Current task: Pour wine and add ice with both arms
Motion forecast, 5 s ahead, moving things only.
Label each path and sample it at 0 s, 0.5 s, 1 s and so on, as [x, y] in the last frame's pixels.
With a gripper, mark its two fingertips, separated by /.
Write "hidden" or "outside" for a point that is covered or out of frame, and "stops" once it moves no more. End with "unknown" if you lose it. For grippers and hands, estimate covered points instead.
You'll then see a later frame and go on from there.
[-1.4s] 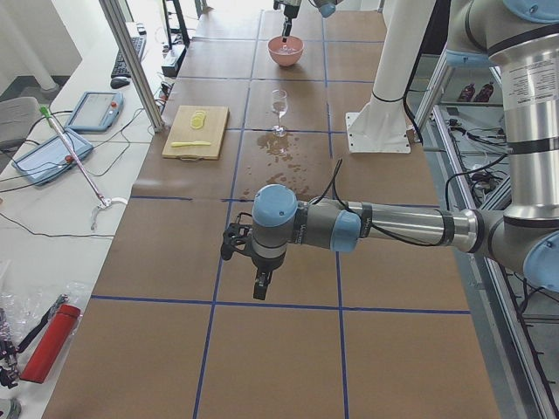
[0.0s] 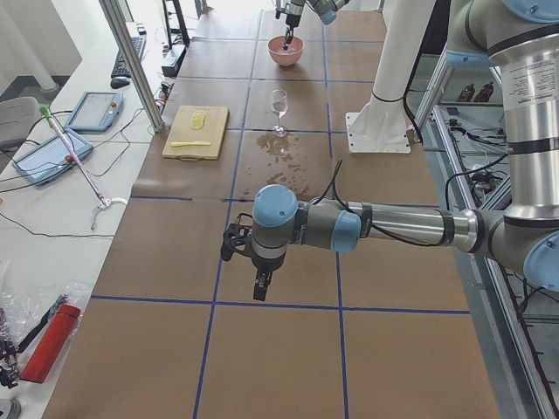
clear ice cube: [285, 50] [283, 45] [281, 53] [278, 62] [276, 71] [279, 82] [280, 92] [280, 98] [280, 104] stops
robot's right gripper: [285, 50]/[285, 48] [283, 45]/[283, 44] [277, 42]/[277, 41] [269, 54]/[269, 53] [277, 72]/[277, 70] [282, 83]/[282, 81] [280, 91]/[280, 88] [281, 92]/[281, 87] [282, 92]/[282, 81] [272, 76]/[271, 65] [258, 43]/[255, 33]

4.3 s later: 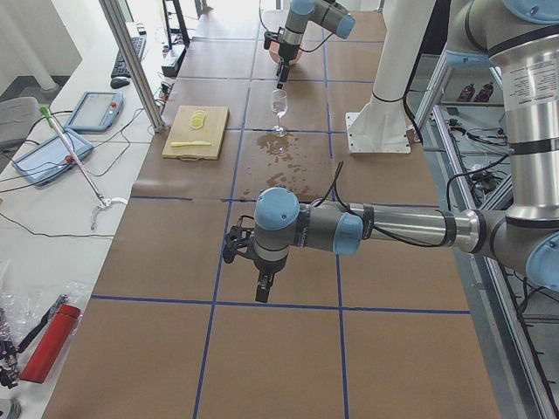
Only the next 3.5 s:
robot's right gripper: [278, 87]/[278, 76] [264, 59]/[262, 48] [256, 25]/[251, 15] [271, 3]/outside [289, 4]/outside [293, 5]/outside [288, 6]/outside [286, 6]/outside

